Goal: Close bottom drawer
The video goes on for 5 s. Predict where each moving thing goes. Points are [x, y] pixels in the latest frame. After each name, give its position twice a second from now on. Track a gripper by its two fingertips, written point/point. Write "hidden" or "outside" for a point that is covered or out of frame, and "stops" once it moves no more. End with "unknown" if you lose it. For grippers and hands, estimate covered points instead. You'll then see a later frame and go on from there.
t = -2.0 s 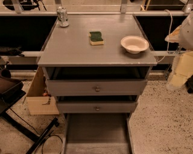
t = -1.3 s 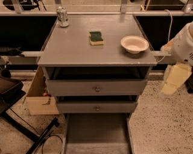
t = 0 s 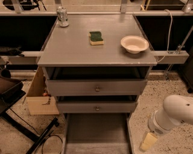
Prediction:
robot gripper with yellow fingers: [149, 117]/[141, 150] [148, 117]/[139, 150] [142, 126]/[134, 152] [139, 140]/[133, 153] [147, 153]/[142, 153] outside outside outside outside outside outside

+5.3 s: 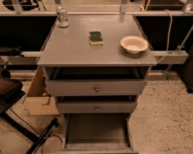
grey drawer with round knob: [97, 134] [98, 131] [98, 129] [98, 126] [98, 124] [97, 122] [97, 121] [97, 120] [97, 117] stops
robot gripper with yellow fingers: outside outside outside [106, 147]/[106, 149] [102, 140]/[103, 142] [101, 138]/[101, 139] [101, 136]/[102, 138] [103, 133]/[103, 135] [106, 129]/[106, 130] [106, 129]/[106, 130] [107, 126]/[106, 135]

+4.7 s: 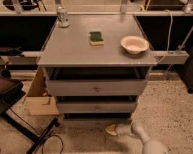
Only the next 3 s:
robot gripper with yellow fingers: [106, 129]/[106, 130] [108, 125]/[106, 138] [108, 123]/[105, 138] [108, 126]/[106, 133] [111, 128]/[111, 130] [124, 127]/[124, 129] [141, 125]/[141, 129]

